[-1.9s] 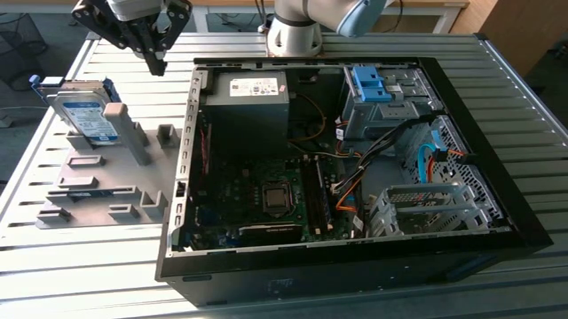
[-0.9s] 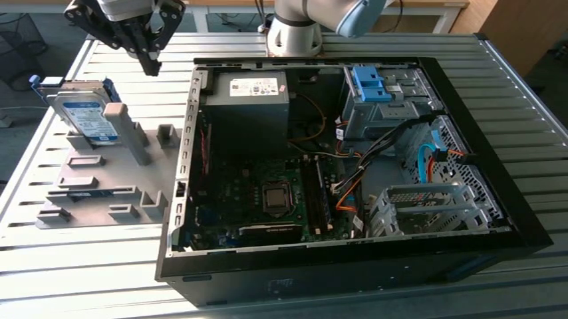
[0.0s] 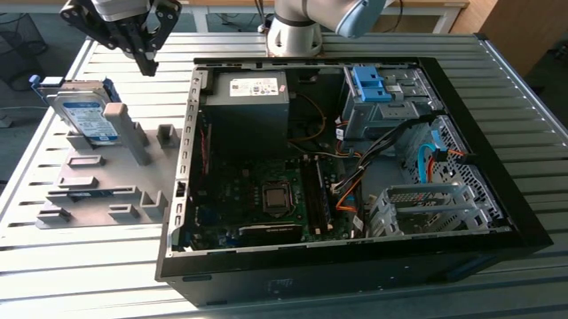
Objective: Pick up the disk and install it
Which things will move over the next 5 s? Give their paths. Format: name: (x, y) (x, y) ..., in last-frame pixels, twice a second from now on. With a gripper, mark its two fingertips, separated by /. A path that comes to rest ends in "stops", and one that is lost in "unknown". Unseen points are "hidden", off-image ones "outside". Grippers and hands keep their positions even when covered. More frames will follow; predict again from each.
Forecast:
gripper: (156, 73)/(156, 73) (155, 73)/(154, 73) (153, 73)/(152, 73) (150, 73)/(150, 73) (149, 73)/(148, 73) (148, 73)/(148, 73) (147, 73)/(146, 73) stops

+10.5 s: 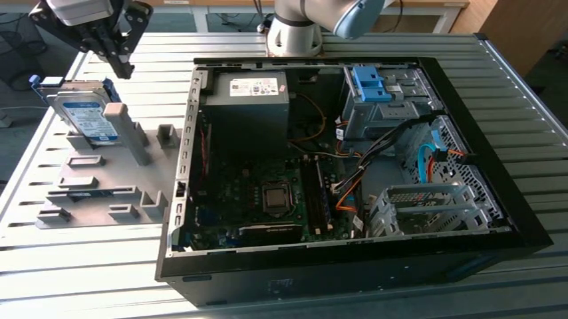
gripper: (132, 76)/(132, 76) (131, 76)/(130, 76) (126, 74)/(126, 74) (120, 72)/(119, 72) (110, 73)/(110, 73) stops

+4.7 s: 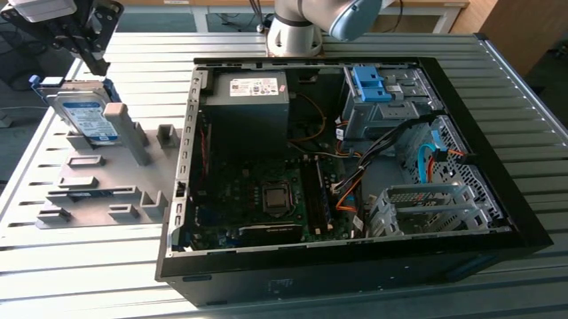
gripper: (107, 73)/(107, 73) (107, 72)/(107, 72) (96, 72)/(95, 72) (89, 72)/(89, 71) (88, 72)/(88, 72) (88, 72)/(87, 72) (86, 72)/(86, 72) (83, 70)/(82, 70) (72, 69)/(71, 69) (57, 66)/(57, 66) (47, 65)/(46, 65)

